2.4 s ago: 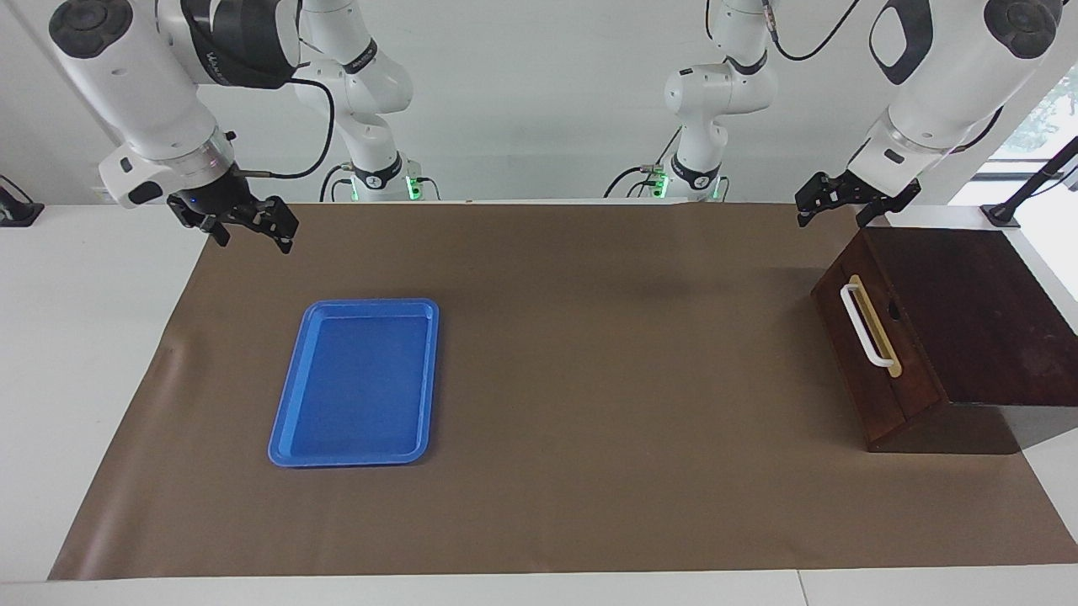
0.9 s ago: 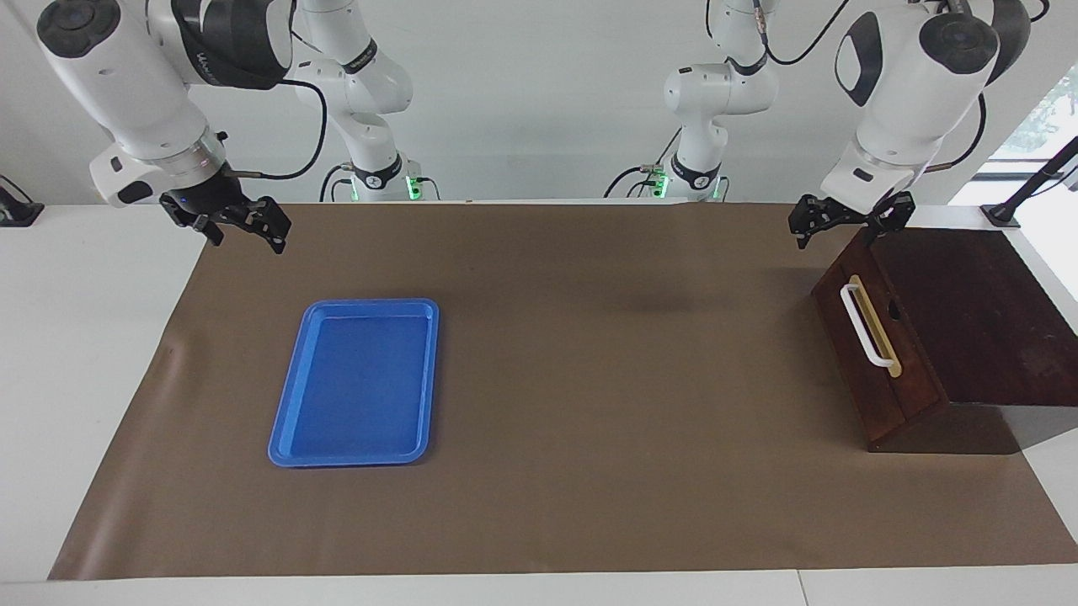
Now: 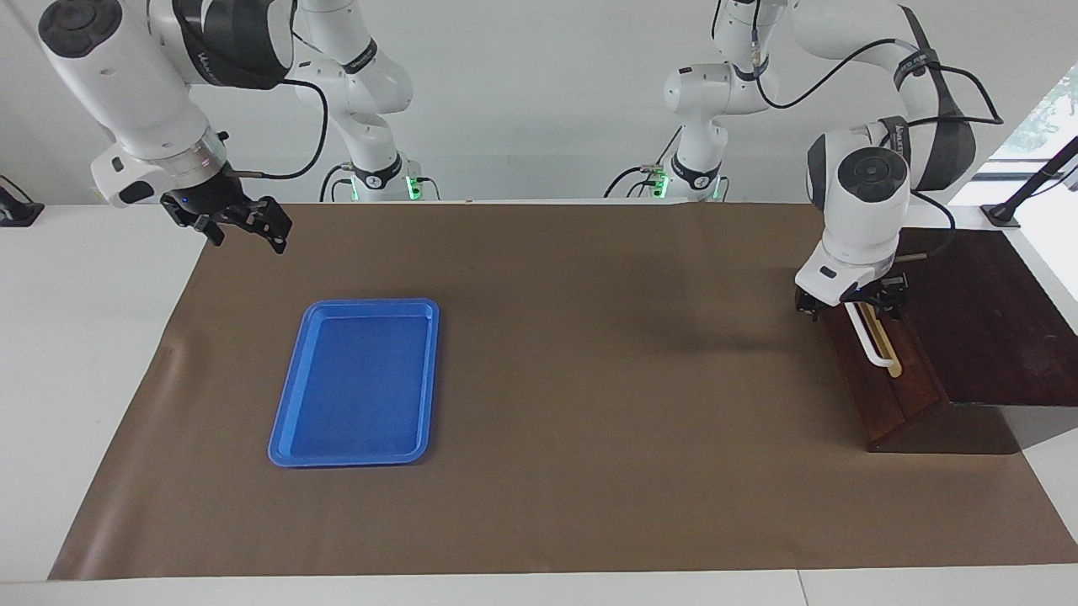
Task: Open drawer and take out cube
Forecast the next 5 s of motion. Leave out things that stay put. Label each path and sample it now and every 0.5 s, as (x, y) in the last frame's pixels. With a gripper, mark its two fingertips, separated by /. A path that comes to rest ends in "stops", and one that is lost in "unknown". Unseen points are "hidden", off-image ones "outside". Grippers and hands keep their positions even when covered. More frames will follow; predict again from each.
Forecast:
wooden drawer with white handle: (923, 328) (923, 328) (923, 328) (904, 328) (878, 328) (868, 328) stops
robot's left gripper: (829, 328)/(888, 325) (829, 335)/(887, 333) (815, 350)/(871, 347) (781, 353)/(835, 346) (757, 350)/(809, 342) (731, 346)/(783, 338) (732, 339)/(785, 328) (775, 334)/(825, 312) (859, 342)/(874, 300) (888, 356)/(875, 310) (890, 344)/(872, 301)

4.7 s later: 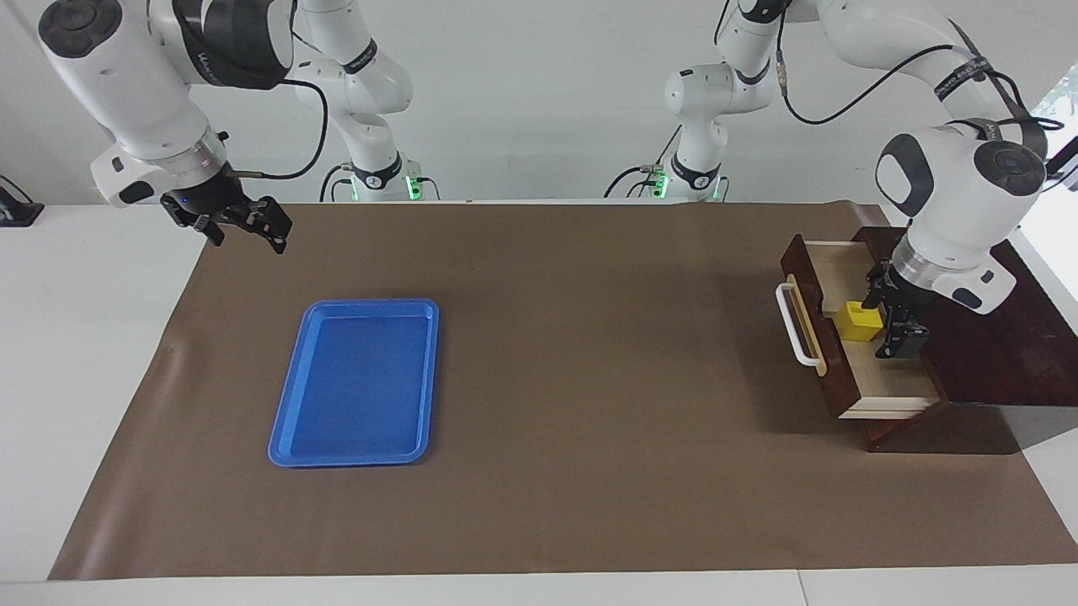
yellow cube: (859, 320) (859, 320) (859, 320) (858, 321) (856, 325) (859, 322) (863, 304) (802, 291) (724, 285) (677, 286) (674, 293)
robot's left gripper: (885, 354)/(870, 309) (887, 342)/(867, 298) (876, 344)/(855, 302) (878, 345)/(856, 303) (873, 340)/(858, 316) (876, 341)/(861, 316) (884, 322)/(869, 295) (827, 307)/(814, 280) (746, 302)/(734, 275) (689, 301)/(680, 275) (693, 310)/(682, 284)
robot's right gripper: (222, 241)/(279, 249) (221, 241)/(279, 249) (218, 242)/(278, 246) (207, 243)/(263, 256) (211, 244)/(255, 265) (280, 264)/(289, 304) (351, 298)/(347, 345) (395, 324)/(390, 373) (452, 342)/(460, 389) (510, 325)/(525, 369) (540, 311)/(556, 355)

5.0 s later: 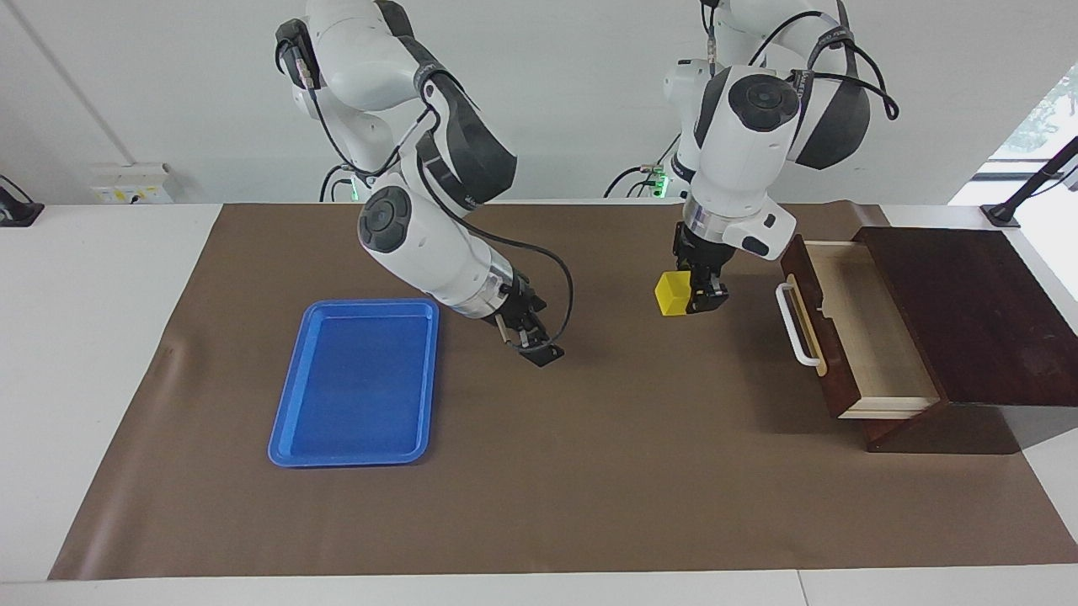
robot's right gripper: (542, 311)/(557, 354) (564, 302)/(577, 347) (612, 282)/(626, 326) (632, 279)/(644, 323) (650, 282)/(660, 328) (652, 270)/(664, 316) (665, 255)/(680, 299) (668, 259)/(683, 303) (667, 266)/(681, 309) (674, 283)/(682, 309) (673, 283)/(681, 310)

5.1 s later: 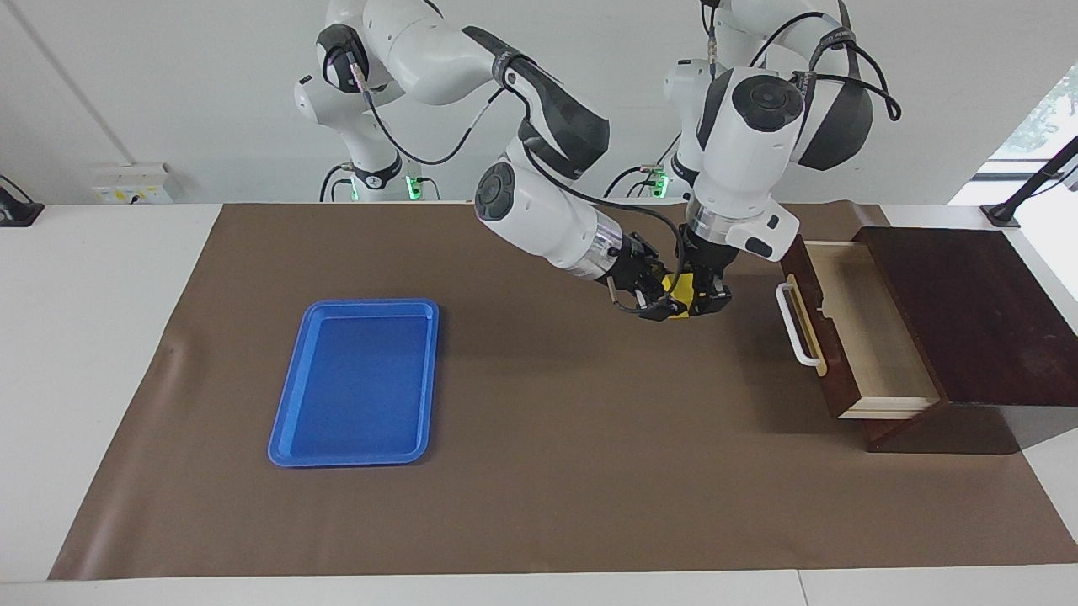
yellow cube: (677, 293) (662, 315) (560, 360) (405, 395) (346, 390) (358, 374) (369, 372) stops
wooden drawer with white handle: (861, 328) (861, 328) (861, 328) (864, 328) (881, 328) (910, 328) (923, 328) stops
robot's left gripper: (697, 314)/(684, 285) (737, 324)/(711, 279) (785, 338)/(760, 295) (827, 344)/(804, 302) (851, 343)/(829, 301) (887, 337)/(866, 296) (898, 334)/(876, 293) (880, 310)/(876, 269) (828, 254)/(862, 228) (805, 247)/(855, 237) (809, 246)/(860, 240)
robot's right gripper: (674, 284)/(681, 311) (653, 304)/(659, 331) (512, 360)/(512, 391) (383, 390)/(375, 420) (344, 380)/(337, 406) (360, 359)/(357, 384) (371, 360)/(369, 384) (367, 358)/(366, 388) (297, 317)/(307, 353) (236, 246)/(275, 268) (224, 219)/(279, 229)

